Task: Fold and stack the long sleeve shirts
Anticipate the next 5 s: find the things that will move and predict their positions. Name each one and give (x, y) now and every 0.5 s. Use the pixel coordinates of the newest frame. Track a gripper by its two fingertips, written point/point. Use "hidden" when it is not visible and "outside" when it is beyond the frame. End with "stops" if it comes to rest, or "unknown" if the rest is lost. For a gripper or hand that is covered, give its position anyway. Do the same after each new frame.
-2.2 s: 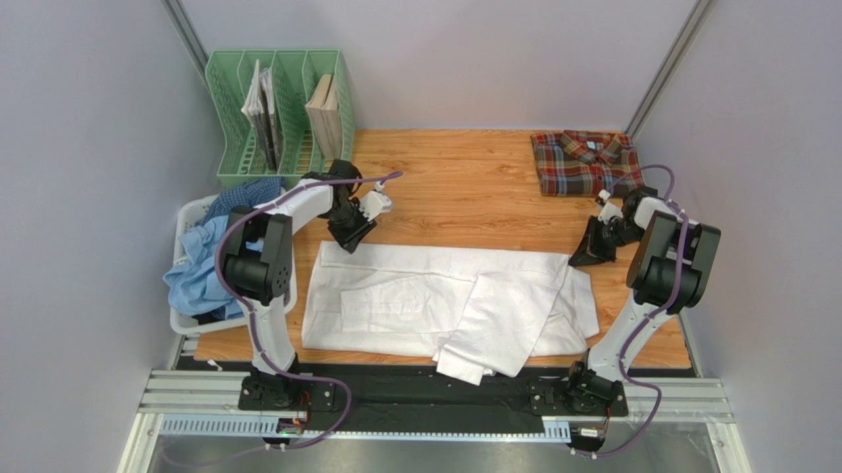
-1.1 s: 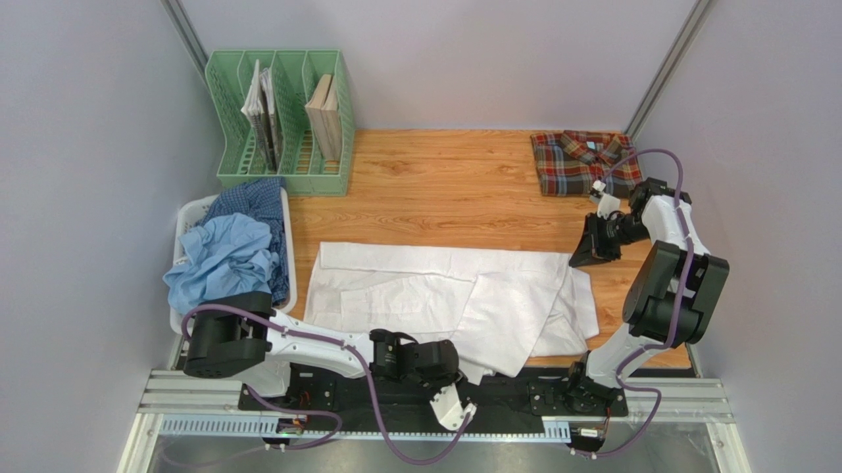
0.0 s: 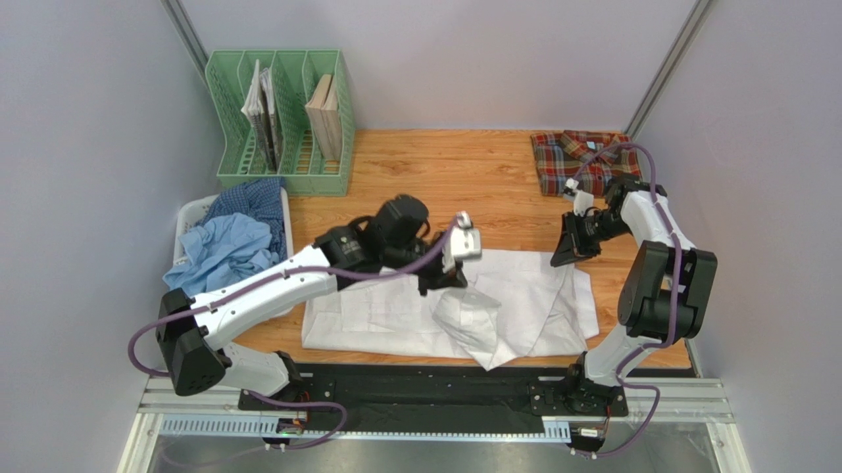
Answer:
robot's left gripper: (468, 288)/(468, 288) (404, 269)/(404, 269) (372, 263)/(372, 263) (342, 267)/(347, 266) (365, 263)/(377, 279) (371, 261)/(379, 275) (354, 270)/(367, 274) (348, 272)/(363, 276) (357, 273)/(367, 275) (371, 261)/(371, 261) (371, 253)/(377, 259)
robot's right gripper: (551, 264)/(552, 264) (540, 271)/(541, 271) (547, 277)/(548, 277) (546, 280)/(548, 279) (537, 263)/(543, 261) (517, 276)/(524, 273) (518, 278)/(525, 275) (519, 280)/(526, 277) (519, 280)/(526, 277) (519, 280)/(526, 277) (529, 273)/(537, 271)

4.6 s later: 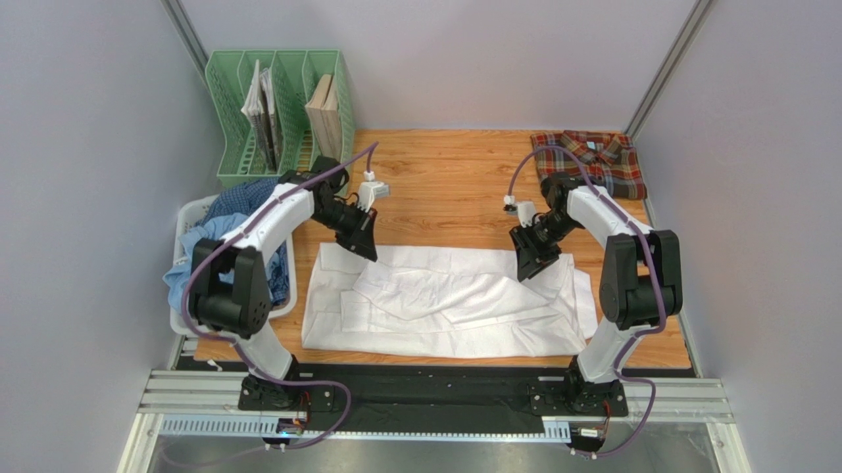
robot's left gripper: (377, 259)/(377, 259) (359, 259)/(369, 263) (355, 274)/(369, 275) (364, 273)/(375, 272) (373, 273)/(373, 273) (420, 294)/(420, 294) (460, 361)/(460, 361) (446, 286)/(446, 286) (372, 281)/(372, 281) (349, 271)/(358, 277) (345, 236)/(365, 256)
robot's right gripper: (520, 280)/(527, 277) (529, 273)/(537, 271) (529, 275)/(536, 273) (528, 274)/(536, 273) (529, 274)/(536, 272) (535, 266)/(542, 265) (536, 267)/(543, 265) (537, 269)/(544, 267) (538, 272)/(545, 270) (542, 286)/(550, 284) (551, 310)/(557, 306)

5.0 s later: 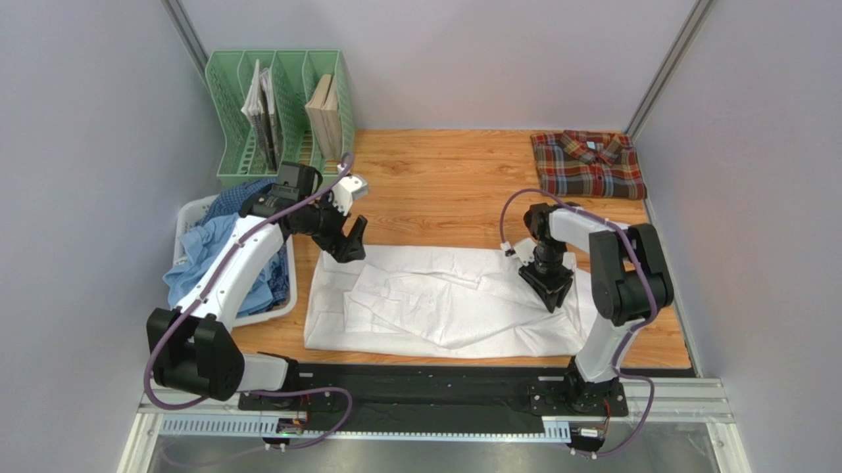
white long sleeve shirt: (449, 301) (426, 275) (432, 256) (431, 257) (429, 263) (432, 261) (435, 247) (442, 247) (447, 250) stops
robot's left gripper: (344, 236)/(364, 255) (321, 220)/(347, 242) (349, 254)/(360, 275) (347, 287)/(349, 300) (366, 335)/(364, 348) (353, 276)/(360, 292) (372, 288)/(373, 298) (399, 319)/(398, 324) (400, 279)/(396, 323) (390, 329)/(373, 359) (401, 341)/(385, 360)
robot's right gripper: (552, 310)/(557, 306) (520, 211)/(523, 207) (509, 159)/(517, 152) (523, 217)/(529, 214) (518, 222)/(522, 221) (512, 201)/(513, 201) (485, 164)/(488, 161) (520, 117)/(548, 104) (517, 200)/(544, 169) (515, 358)/(504, 331) (501, 352)/(489, 335)

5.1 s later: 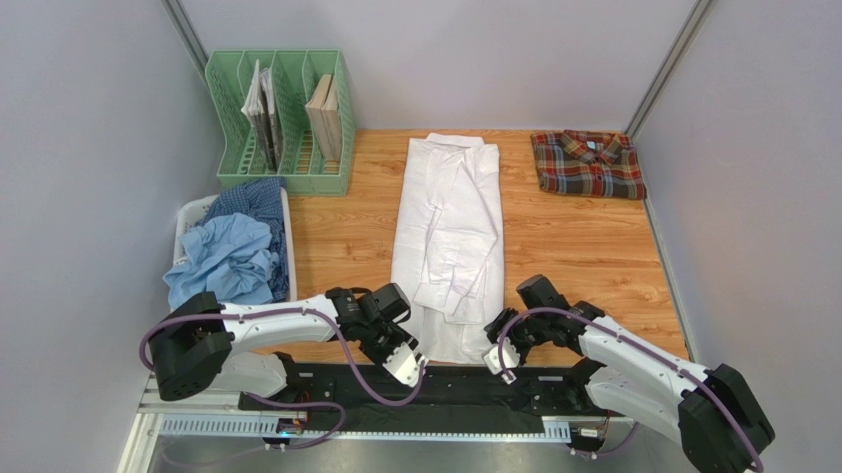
white long sleeve shirt: (449, 251) (450, 268) (450, 262) (451, 232) (451, 223) stops
robot's left gripper: (400, 344)/(388, 358) (401, 366)/(401, 366) (404, 337)/(404, 337) (419, 226)/(419, 226) (411, 224)/(411, 224) (377, 207)/(385, 215) (400, 260)/(404, 262) (423, 231)/(428, 234) (411, 212)/(422, 216) (414, 236)/(422, 239) (417, 263)/(424, 262)
robot's right gripper: (495, 346)/(485, 332) (489, 347)/(489, 347) (495, 335)/(495, 335) (484, 230)/(484, 230) (481, 234)/(482, 223) (497, 213)/(507, 202) (481, 255)/(487, 252) (481, 256)/(487, 253) (478, 229)/(484, 227) (479, 220)/(491, 217) (476, 263)/(482, 263)

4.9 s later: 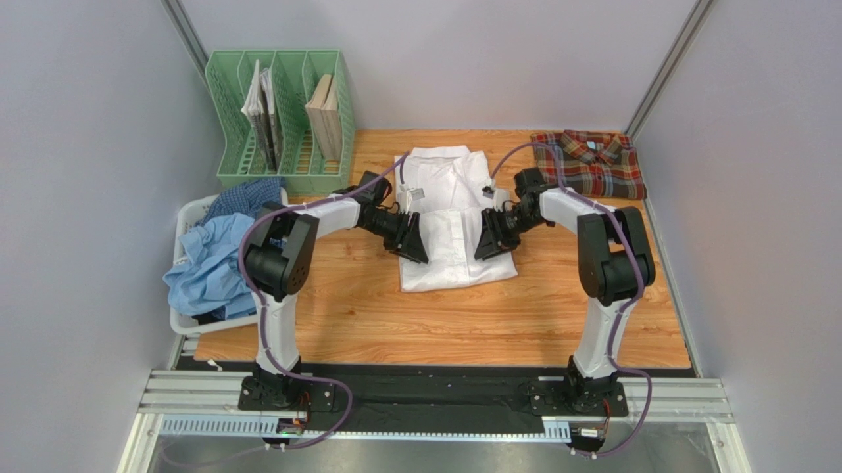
white long sleeve shirt: (453, 219) (454, 226) (454, 226) (456, 226) (457, 226) (457, 245) (455, 242) (455, 233) (457, 229) (468, 224) (468, 228)
robot's left gripper: (421, 260)/(428, 261) (405, 267)/(415, 267) (433, 295)/(445, 287) (413, 269)/(423, 265) (419, 235)/(429, 231) (397, 243)/(410, 239) (416, 293)/(427, 290) (418, 287)/(431, 286) (436, 304)/(450, 297) (412, 298)/(425, 290) (433, 246)/(443, 247)
robot's right gripper: (476, 257)/(482, 257) (477, 266)/(485, 269) (455, 279)/(467, 290) (475, 259)/(484, 270) (474, 232)/(479, 236) (476, 247)/(485, 255) (478, 289)/(486, 296) (474, 280)/(487, 292) (454, 289)/(464, 303) (475, 284)/(481, 298) (484, 256)/(493, 261)

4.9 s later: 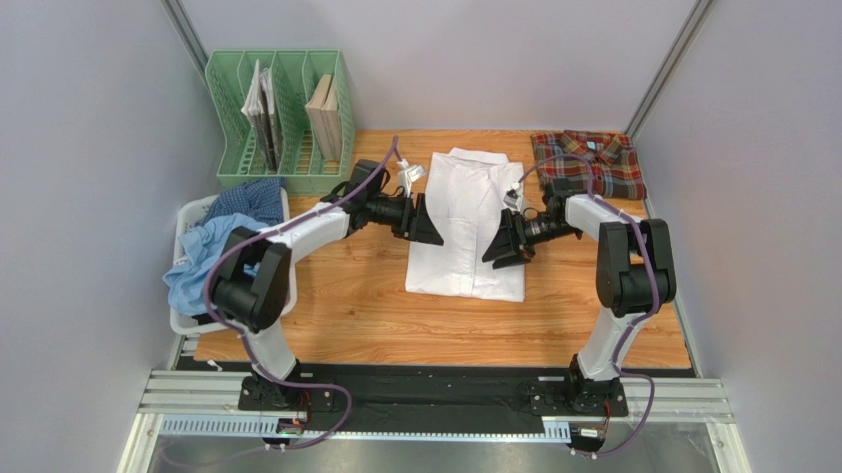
white long sleeve shirt: (470, 226) (454, 243) (454, 261) (453, 260) (455, 271) (457, 282) (455, 275) (453, 266) (454, 261) (453, 263) (453, 281)
robot's left gripper: (434, 241)/(443, 243) (408, 299)/(415, 298) (424, 300)/(426, 321) (429, 333)/(424, 354) (422, 341)/(422, 341) (426, 345)/(426, 345) (422, 345)/(417, 362) (430, 340)/(425, 358) (426, 329)/(421, 347) (441, 317)/(436, 335) (440, 340)/(440, 340)
robot's right gripper: (483, 260)/(492, 266) (472, 275)/(481, 278) (466, 259)/(471, 259) (448, 273)/(451, 273) (449, 279)/(451, 278) (452, 306)/(454, 305) (450, 290)/(453, 290) (445, 270)/(447, 270) (447, 265)/(451, 265) (448, 285)/(451, 284) (445, 302)/(449, 302)

